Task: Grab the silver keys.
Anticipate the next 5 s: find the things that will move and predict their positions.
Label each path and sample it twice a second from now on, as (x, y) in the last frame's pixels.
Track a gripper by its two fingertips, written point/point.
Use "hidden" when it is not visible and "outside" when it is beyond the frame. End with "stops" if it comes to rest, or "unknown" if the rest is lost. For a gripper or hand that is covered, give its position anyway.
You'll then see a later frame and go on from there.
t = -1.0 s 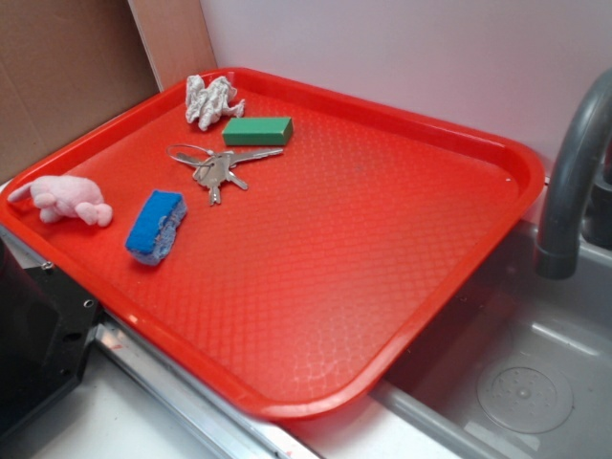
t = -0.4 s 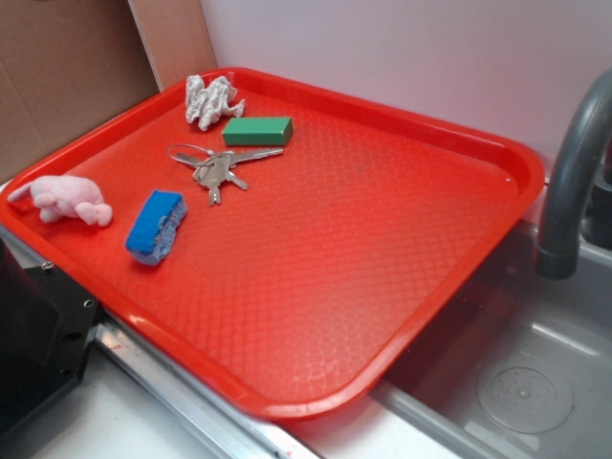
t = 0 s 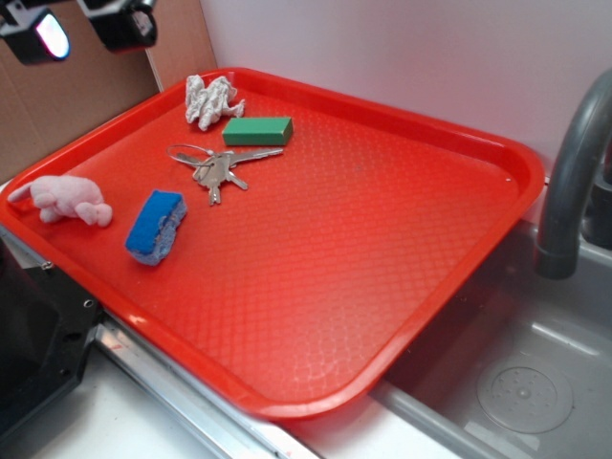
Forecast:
silver keys on wire ring: (220, 169) (220, 169) (220, 169) (218, 176) (214, 187) (155, 169) (154, 170) (154, 170) (154, 170) (142, 159) (129, 147)
robot's right gripper: (72, 61)/(142, 49) (122, 140)/(181, 119) (152, 165)/(208, 149) (166, 177)/(199, 166) (174, 154)/(191, 152) (79, 28)/(94, 28) outside (74, 47)/(120, 49) (115, 134)/(166, 145) (136, 155)/(165, 160) (117, 108)/(131, 109)

